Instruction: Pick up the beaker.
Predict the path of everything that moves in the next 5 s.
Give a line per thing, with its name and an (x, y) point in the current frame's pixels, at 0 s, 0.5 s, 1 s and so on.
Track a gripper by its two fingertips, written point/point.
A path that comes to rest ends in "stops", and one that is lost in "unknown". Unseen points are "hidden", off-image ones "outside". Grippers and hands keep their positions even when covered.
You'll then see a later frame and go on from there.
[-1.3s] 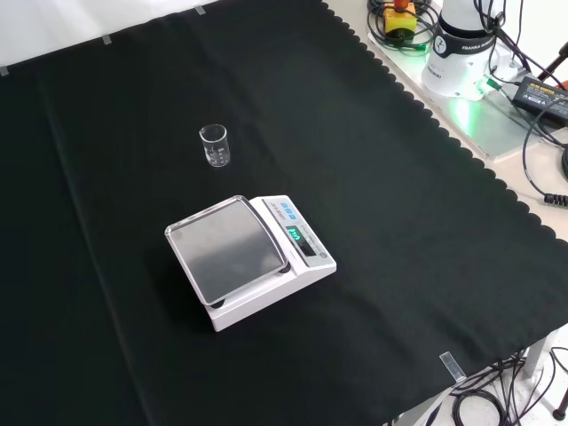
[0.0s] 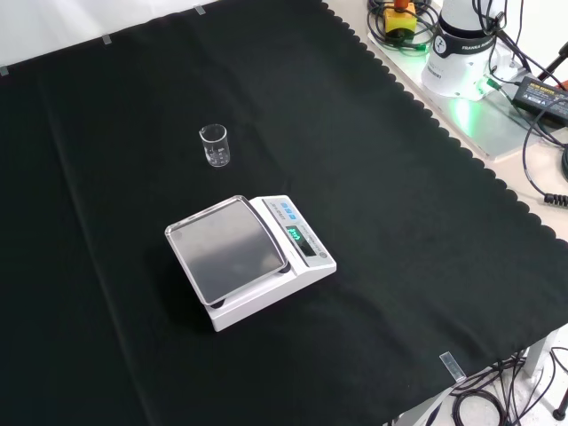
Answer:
robot gripper: outside outside (176, 0)/(254, 18) (160, 21)/(238, 42) (148, 40)/(225, 63) (142, 68)/(216, 87) (142, 103)/(212, 116) (147, 123)/(213, 134) (153, 144)/(214, 152) (162, 147)/(220, 157) (175, 150)/(226, 159)

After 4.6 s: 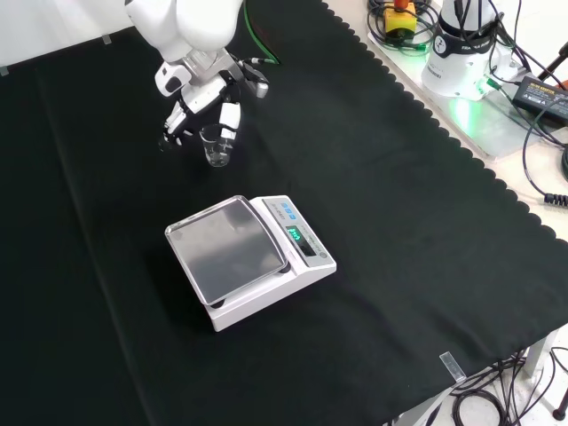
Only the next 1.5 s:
robot gripper: (164, 147)/(221, 158) (177, 151)/(227, 159) (193, 146)/(224, 154) (196, 141)/(225, 149)

